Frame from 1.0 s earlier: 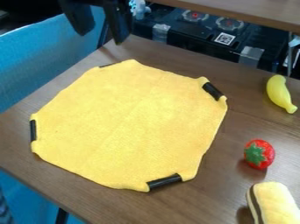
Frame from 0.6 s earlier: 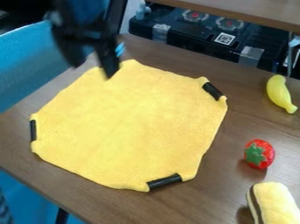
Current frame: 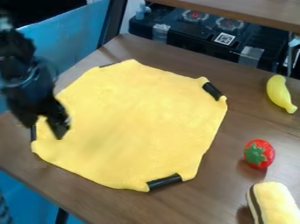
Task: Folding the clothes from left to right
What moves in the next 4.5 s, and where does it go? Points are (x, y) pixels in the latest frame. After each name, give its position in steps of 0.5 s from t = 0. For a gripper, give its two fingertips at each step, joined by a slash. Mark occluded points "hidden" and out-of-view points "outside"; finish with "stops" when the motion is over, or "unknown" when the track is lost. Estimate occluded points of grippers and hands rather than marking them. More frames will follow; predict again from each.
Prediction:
yellow cloth with black taped corners: (130, 124) (130, 124) (131, 124) (131, 124) (130, 123) (124, 120) (142, 118) (149, 117) (156, 115) (161, 114)
black robot gripper: (29, 126)/(60, 138) (5, 135)/(36, 142) (14, 138)/(45, 142) (25, 138)/(45, 142) (30, 137)/(41, 141) (33, 92)/(42, 93) (89, 77)/(98, 77) (125, 83)/(134, 82) (160, 88)/(170, 87) (189, 93)/(198, 91)

